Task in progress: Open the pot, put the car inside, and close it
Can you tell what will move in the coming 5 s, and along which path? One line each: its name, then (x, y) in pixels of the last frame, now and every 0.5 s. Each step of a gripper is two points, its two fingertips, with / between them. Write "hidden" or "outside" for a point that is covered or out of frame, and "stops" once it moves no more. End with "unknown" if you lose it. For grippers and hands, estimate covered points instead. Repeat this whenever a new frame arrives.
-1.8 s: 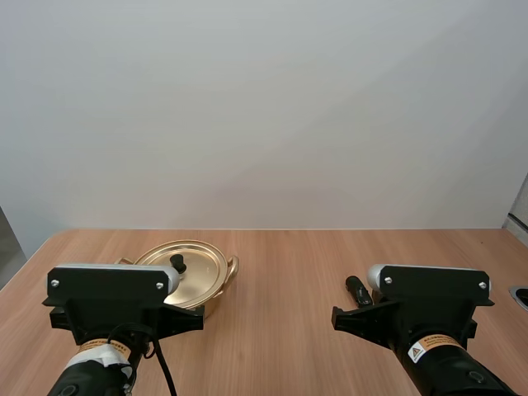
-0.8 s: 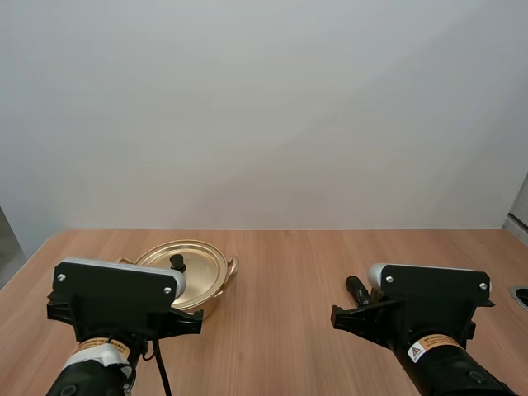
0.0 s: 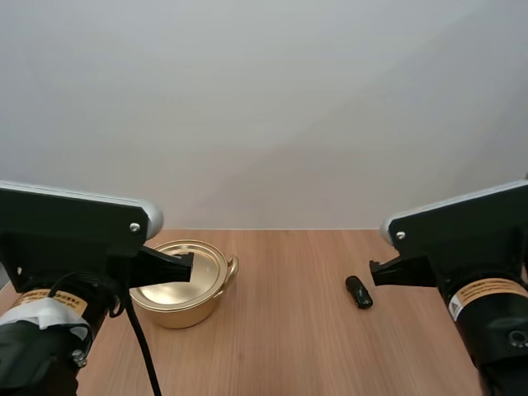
robot's left gripper: (134, 213)/(135, 213) (148, 230)/(148, 230) (164, 238)/(164, 238) (174, 241)/(174, 241) (171, 241)/(177, 242) (167, 254)/(189, 260) (168, 255)/(190, 261) (169, 259)/(190, 264) (169, 257)/(191, 263) (169, 258)/(191, 263) (170, 262)/(192, 267)
robot's right gripper: (434, 216)/(434, 216) (409, 248)/(409, 248) (372, 253)/(372, 253) stops

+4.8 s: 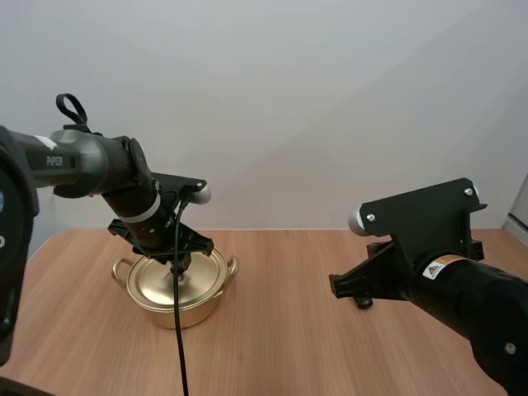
gold pot lid with black knob: (177, 275) (178, 275) (178, 267) (174, 228) (168, 190) (161, 151) (156, 127) (155, 125) (154, 123) stops
robot's left gripper: (169, 260)/(191, 266) (172, 262)/(191, 267) (174, 262)/(188, 266) (170, 208)/(186, 212) (163, 157)/(182, 163) (141, 117)/(167, 126) (141, 119)/(167, 126) (138, 114)/(164, 122) (136, 109)/(163, 118) stops
robot's right gripper: (373, 252)/(373, 252) (373, 252)/(373, 252) (373, 252)/(373, 252) (373, 252)/(373, 252) (373, 252)/(373, 252) (373, 252)/(373, 252) (374, 247)/(374, 247) (364, 217)/(364, 217) (367, 259)/(367, 259) (361, 274)/(369, 272) (345, 277)/(369, 271)

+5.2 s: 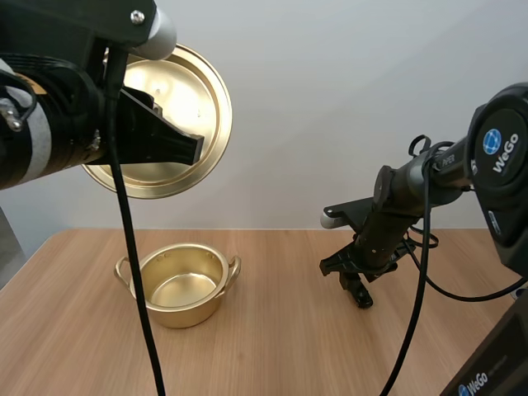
gold pot lid with black knob: (151, 120) (151, 120) (150, 114) (127, 74) (83, 0) hidden hidden hidden hidden hidden hidden
black toy car: (359, 292) (359, 292) (358, 292) (358, 292) (358, 291) (339, 268) (277, 224) (215, 213) (190, 236) (166, 259) (172, 270)
robot's left gripper: (135, 109)/(162, 118) (135, 109)/(162, 118) (133, 103)/(160, 112) (123, 71)/(152, 80) outside outside outside outside outside outside outside
robot's right gripper: (343, 285)/(368, 279) (342, 292)/(367, 285) (346, 295)/(362, 291) (347, 294)/(363, 289) (347, 294)/(363, 289) (338, 274)/(353, 269) (263, 211)/(277, 203) (186, 224)/(200, 214) (177, 251)/(190, 240) (156, 266)/(167, 251) (169, 286)/(178, 271)

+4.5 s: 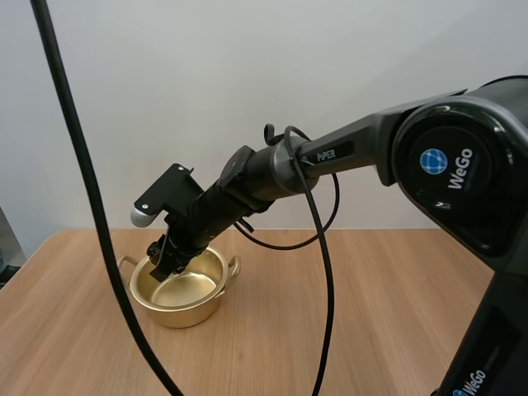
gold pot lid with black knob: hidden hidden hidden hidden hidden hidden hidden hidden hidden (117, 41) (129, 40)
black toy car: (166, 259) (172, 270) (178, 282) (184, 293) stops
robot's left gripper: outside outside outside outside outside outside outside outside outside (96, 28)/(123, 34) (111, 30)/(138, 35)
robot's right gripper: (156, 266)/(167, 251) (169, 286)/(178, 271) (174, 294)/(183, 280) (177, 297)/(186, 282) (176, 297)/(187, 279) (172, 253)/(173, 251) (196, 189)/(196, 189) (295, 149)/(295, 149) (356, 189)/(356, 189) (361, 187)/(361, 187) (361, 187)/(361, 187)

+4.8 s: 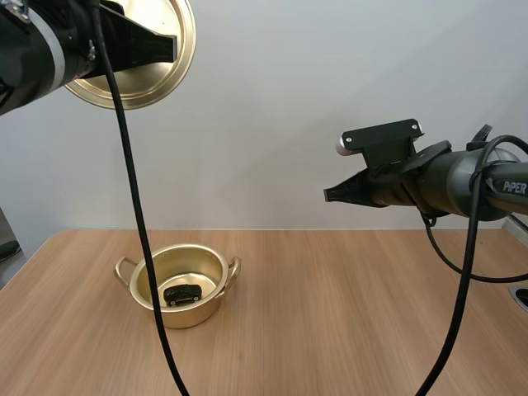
gold pot lid with black knob: (125, 38) (136, 42) (146, 46) (155, 99) (164, 164) (173, 229) (175, 256) (176, 267) (179, 266) (173, 271) (175, 277)
robot's left gripper: (103, 25)/(130, 29) (114, 28)/(140, 33) (128, 37)/(153, 41) (128, 38)/(153, 43) (157, 183)/(175, 187) (163, 225)/(181, 226) (166, 248)/(182, 248) (163, 254)/(178, 254) (167, 253)/(183, 255) (167, 254)/(182, 256) (171, 265)/(187, 267)
robot's right gripper: (361, 187)/(361, 187) (361, 187)/(361, 187) (361, 187)/(361, 187) (361, 188)/(361, 188) (359, 189)/(359, 189) (359, 192)/(359, 192) (359, 192)/(359, 192) (358, 192)/(358, 192) (356, 195)/(356, 195) stops

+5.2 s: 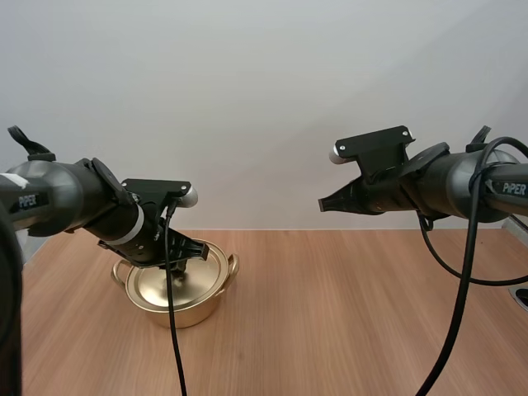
robot's left gripper: (170, 262)/(185, 264) (168, 261)/(183, 264) (167, 266)/(187, 269) (159, 266)/(198, 272) (152, 224)/(192, 233) (118, 121)/(173, 137) (89, 62)/(163, 83) (115, 159)/(184, 170) (101, 224)/(167, 229) (88, 217)/(154, 226) (132, 235)/(187, 246)
robot's right gripper: (353, 197)/(353, 197) (352, 198)/(352, 198) (352, 198)/(352, 198) (352, 198)/(352, 198) (352, 198)/(352, 198) (355, 196)/(355, 196) (358, 192)/(360, 192) (348, 193)/(358, 190) (347, 192)/(358, 189) (348, 173)/(360, 170) (339, 159)/(352, 156)

